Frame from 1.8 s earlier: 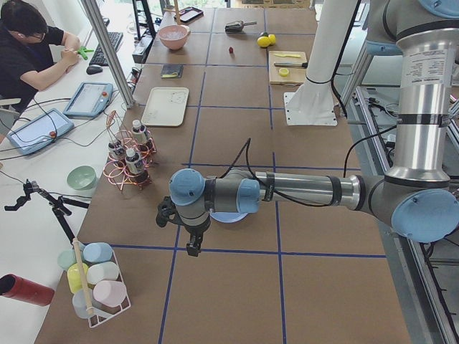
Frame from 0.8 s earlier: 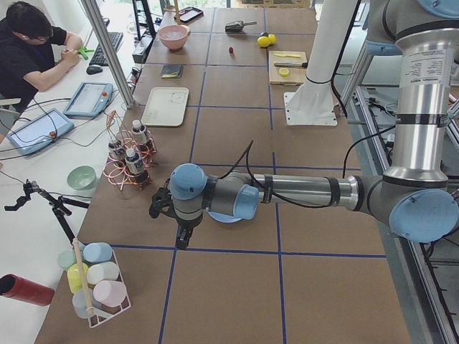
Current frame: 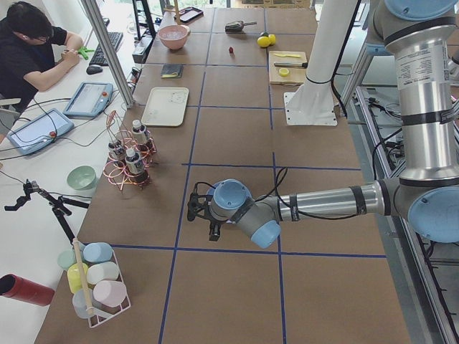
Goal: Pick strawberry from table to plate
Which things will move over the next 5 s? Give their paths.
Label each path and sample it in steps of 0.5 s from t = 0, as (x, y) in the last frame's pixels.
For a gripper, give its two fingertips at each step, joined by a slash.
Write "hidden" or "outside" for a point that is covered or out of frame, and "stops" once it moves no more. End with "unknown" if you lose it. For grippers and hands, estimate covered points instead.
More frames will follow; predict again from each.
blue plate: (229, 201) (229, 201) (229, 201) (229, 201) (229, 199) (228, 191) (218, 169) (213, 145) (215, 124) (218, 105) (227, 105)
robot's left gripper: (210, 234)/(213, 210) (221, 230)/(221, 208) (225, 228)/(225, 209) (228, 230)/(228, 213) (228, 225)/(228, 219) (229, 216)/(229, 214) (220, 188)/(220, 187) (202, 153)/(202, 152) (214, 127)/(214, 126) (232, 115)/(232, 114) (238, 116)/(238, 115)
robot's right gripper: (211, 2)/outside (209, 5)/(210, 1) (209, 6)/(210, 2) (209, 6)/(210, 2) (209, 6)/(210, 2) (209, 6)/(210, 2) (209, 8)/(209, 5) (207, 20)/(209, 16) (208, 29)/(210, 25) (215, 33)/(216, 28) (218, 35)/(219, 30)

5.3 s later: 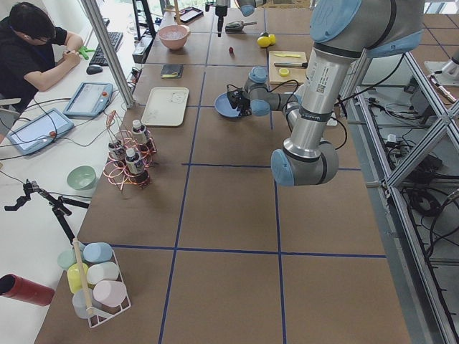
red strawberry: (231, 50) (231, 50) (231, 50) (231, 50) (231, 50) (231, 50) (229, 49) (225, 52) (221, 55) (224, 71) (231, 94)
robot's left gripper: (239, 114)/(239, 113) (241, 111)/(236, 98) (236, 111)/(231, 96) (235, 111)/(231, 96) (235, 111)/(230, 97) (235, 112)/(230, 97) (234, 111)/(229, 96) (226, 112)/(223, 97) (211, 129)/(212, 114) (195, 153)/(200, 138) (184, 170)/(193, 154)
robot's right gripper: (218, 35)/(219, 30) (220, 39)/(221, 34) (226, 47)/(226, 40) (229, 50)/(229, 43) (230, 50)/(229, 44) (229, 51)/(229, 46) (227, 49)/(227, 46) (221, 44)/(221, 41) (216, 52)/(217, 49) (225, 78)/(225, 75) (229, 98)/(229, 94)

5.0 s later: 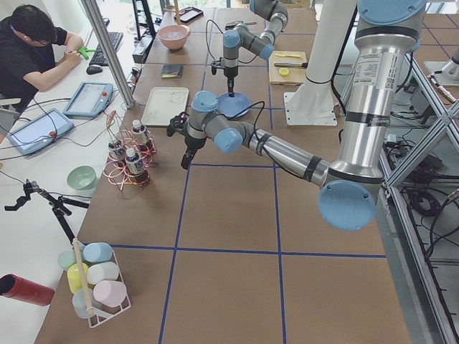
red strawberry: (231, 95) (232, 98) (233, 102) stops
robot's left gripper: (184, 170)/(193, 155) (184, 172)/(193, 157) (184, 173)/(193, 158) (184, 173)/(192, 158) (184, 173)/(192, 158) (186, 178)/(194, 162) (180, 208)/(192, 190) (184, 239)/(196, 216) (193, 242)/(203, 218) stops
robot's right gripper: (229, 98)/(229, 95) (231, 102)/(231, 98) (231, 103)/(231, 100) (231, 104)/(230, 99) (228, 101)/(228, 91) (224, 70)/(224, 60) (219, 36)/(217, 28) (218, 10)/(215, 4) outside (223, 5)/(222, 0) (224, 4)/outside

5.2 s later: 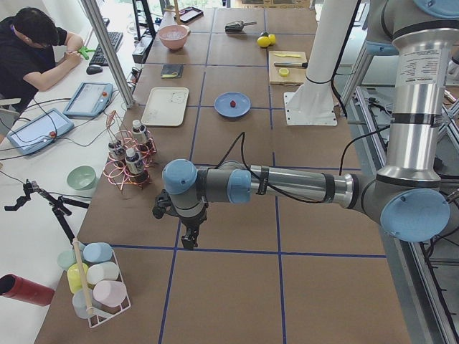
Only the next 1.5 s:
robot's left gripper: (195, 244)/(204, 220) (195, 255)/(203, 229) (196, 261)/(203, 234) (199, 264)/(205, 236)

